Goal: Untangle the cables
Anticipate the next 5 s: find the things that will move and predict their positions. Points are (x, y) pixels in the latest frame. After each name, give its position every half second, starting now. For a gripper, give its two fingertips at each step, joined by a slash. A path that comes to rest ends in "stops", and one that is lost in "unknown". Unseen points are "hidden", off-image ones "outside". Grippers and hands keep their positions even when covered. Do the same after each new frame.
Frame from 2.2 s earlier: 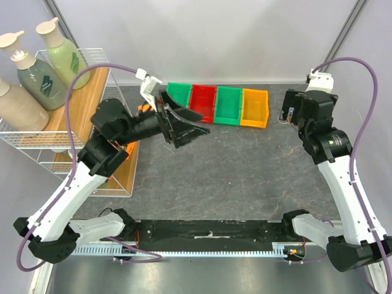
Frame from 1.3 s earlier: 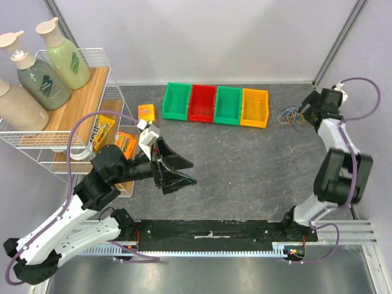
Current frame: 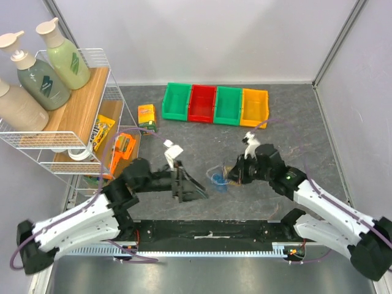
black cable: (221, 179) (214, 189) (216, 189) stops
white cable: (217, 174) (216, 191) (216, 196) (214, 197) (216, 198) (215, 198) (215, 197) (219, 197) stops
yellow cable: (230, 176) (222, 192) (221, 193) (221, 192) (221, 193) (222, 194) (221, 191) (227, 193) stops
blue cable: (219, 181) (211, 189) (214, 188) (213, 191) (213, 189) (212, 191) (212, 191) (215, 191) (213, 192) stops
robot's left gripper: (205, 190)/(208, 195) (210, 200)/(218, 204) (198, 184)/(212, 188) (206, 182)/(211, 188) (212, 193)/(213, 193) (213, 191)/(213, 191) (206, 184)/(210, 189) (212, 187)/(217, 190) (223, 180)/(228, 182) (223, 186)/(228, 182) (224, 184)/(226, 180)
robot's right gripper: (226, 176)/(227, 176) (229, 186)/(233, 185) (225, 198)/(229, 197) (222, 200)/(225, 199) (221, 199)/(224, 198) (214, 194)/(219, 193) (221, 191)/(221, 191) (226, 194)/(226, 194) stops

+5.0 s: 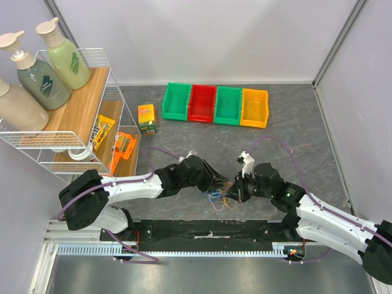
black cable: (217, 189) (217, 186) (217, 165) (216, 144) (210, 141) (199, 158) (199, 159) (200, 162) (196, 178) (201, 190) (205, 194)
white cable: (217, 200) (217, 197) (224, 187) (231, 177) (236, 171) (238, 171) hidden hidden (245, 166) (244, 166) hidden
yellow cable: (228, 195) (227, 195) (234, 189) (242, 184) (246, 178) (245, 175) hidden hidden hidden hidden hidden
blue cable: (213, 193) (213, 189) (219, 181) (224, 172) (228, 167) (227, 166) (227, 166) (227, 167) hidden (227, 167) (227, 167)
robot's left gripper: (224, 183)/(226, 180) (226, 171)/(226, 171) (221, 132)/(221, 132) (202, 107)/(202, 107) (206, 116)/(206, 116) (200, 125)/(200, 125) (198, 124)/(198, 124) (198, 138)/(198, 138) (193, 184)/(193, 184) (199, 200)/(199, 200) (200, 201)/(206, 204)
robot's right gripper: (224, 195)/(224, 195) (223, 197)/(223, 196) (231, 196)/(231, 196) (245, 183)/(245, 183) (228, 170)/(242, 165) (211, 177)/(219, 165) (199, 177)/(201, 173) (204, 179)/(204, 179) (201, 188)/(201, 188) (202, 193)/(203, 192) (208, 191)/(215, 189)

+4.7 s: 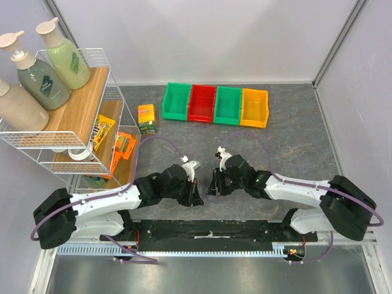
black cable: (206, 195) (205, 194) (197, 208) (195, 207) (195, 208) hidden hidden hidden (252, 108) (252, 105) (250, 99)
robot's left gripper: (202, 203)/(202, 203) (197, 197)/(206, 203) (187, 194)/(196, 200) (184, 204)/(185, 204) (186, 205)/(186, 205) (191, 204)/(191, 204) (192, 200)/(194, 201) (193, 195)/(194, 203) stops
robot's right gripper: (206, 193)/(210, 192) (208, 195)/(219, 191) (200, 196)/(215, 190) (199, 200)/(213, 194) (190, 213)/(202, 206) (182, 221)/(194, 211) (202, 205)/(202, 205) (212, 163)/(212, 163) (244, 95)/(244, 95) (254, 94)/(254, 94) (250, 85)/(250, 85)

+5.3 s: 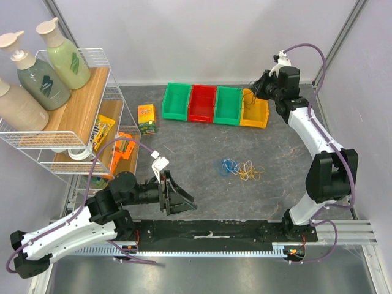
black cable: (249, 97) (251, 103) (250, 106) (251, 107) (252, 109) (253, 110) (254, 112) (254, 111) (254, 109) (253, 110) (252, 112)
robot's left gripper: (194, 199)/(197, 205) (194, 199)/(197, 205) (195, 199)/(199, 204) (196, 200)/(200, 205) (197, 203)/(202, 207) (198, 204)/(202, 208) (199, 206)/(205, 209) (201, 206)/(207, 210) (201, 207)/(207, 211) (202, 207)/(207, 211) (204, 208)/(210, 212)
robot's right gripper: (252, 87)/(252, 87) (253, 101)/(253, 101) (255, 103)/(255, 103) (247, 108)/(247, 108) (251, 100)/(258, 101) (238, 91)/(252, 91) (235, 95)/(243, 94) (238, 94)/(242, 93) (248, 91)/(255, 92) (252, 103)/(253, 103) (264, 115)/(264, 115)

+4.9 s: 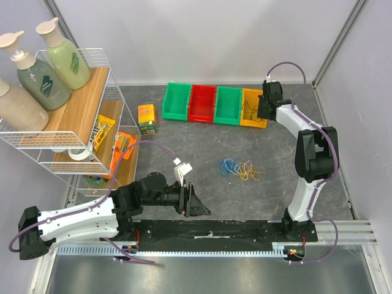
white cable: (239, 167) (239, 167) (239, 167) (239, 167) (240, 170) (244, 177) (244, 177) (244, 177) (244, 177) (245, 174) (251, 155)
yellow cable: (250, 172) (250, 172) (250, 172) (250, 172) (250, 174) (250, 180) (249, 179) (249, 179) (249, 179) (249, 178) (255, 159)
blue cable: (228, 167) (228, 167) (228, 167) (228, 167) (229, 168) (232, 170) (232, 170) (232, 170) (232, 170) (232, 170) (238, 158)
robot's left gripper: (204, 208)/(210, 212) (205, 208)/(210, 213) (206, 209)/(212, 213) (205, 209)/(211, 213) (206, 209)/(212, 213) (207, 207)/(214, 210) (209, 208)/(216, 212) (211, 210)/(217, 214) (211, 211)/(218, 215) stops
robot's right gripper: (263, 115)/(263, 115) (261, 106)/(261, 106) (269, 115)/(269, 115) (255, 107)/(260, 106) (246, 130)/(262, 129) (242, 167)/(256, 165) (254, 170)/(262, 172) (256, 179)/(260, 179) (254, 176)/(259, 176) (257, 174)/(258, 174) (256, 154)/(256, 154)

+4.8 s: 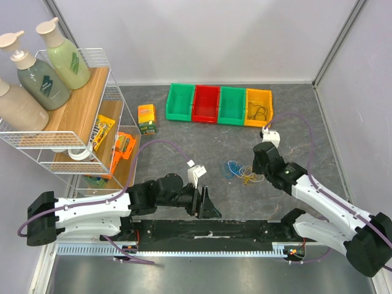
white cable: (246, 172) (264, 116) (235, 144) (220, 184) (217, 187) (217, 189) (216, 180) (215, 171) (214, 161) (212, 164) (209, 170)
yellow cable: (249, 177) (270, 118) (250, 176) (231, 195) (229, 197) (229, 198) (224, 200) (219, 201) (209, 201) (222, 191) (244, 180)
blue cable: (232, 170) (251, 132) (262, 178) (255, 192) (254, 194) (253, 194) (249, 196) (245, 198) (235, 202) (227, 197) (225, 189)
robot's left gripper: (213, 211)/(220, 215) (215, 208)/(223, 212) (211, 206)/(218, 211) (198, 190)/(204, 197) (199, 177)/(204, 181) (200, 172)/(209, 181) (204, 172)/(204, 172) (210, 167)/(210, 167) (217, 150)/(217, 150) (194, 124)/(194, 124) (212, 142)/(212, 142)
robot's right gripper: (256, 163)/(256, 163) (280, 86)/(280, 86) (231, 105)/(231, 105) (208, 172)/(208, 172) (204, 172)/(204, 172) (202, 178)/(202, 178) (203, 178)/(206, 174) (209, 198)/(215, 184) (206, 189)/(211, 186) (246, 175)/(251, 177) (239, 159)/(257, 158)

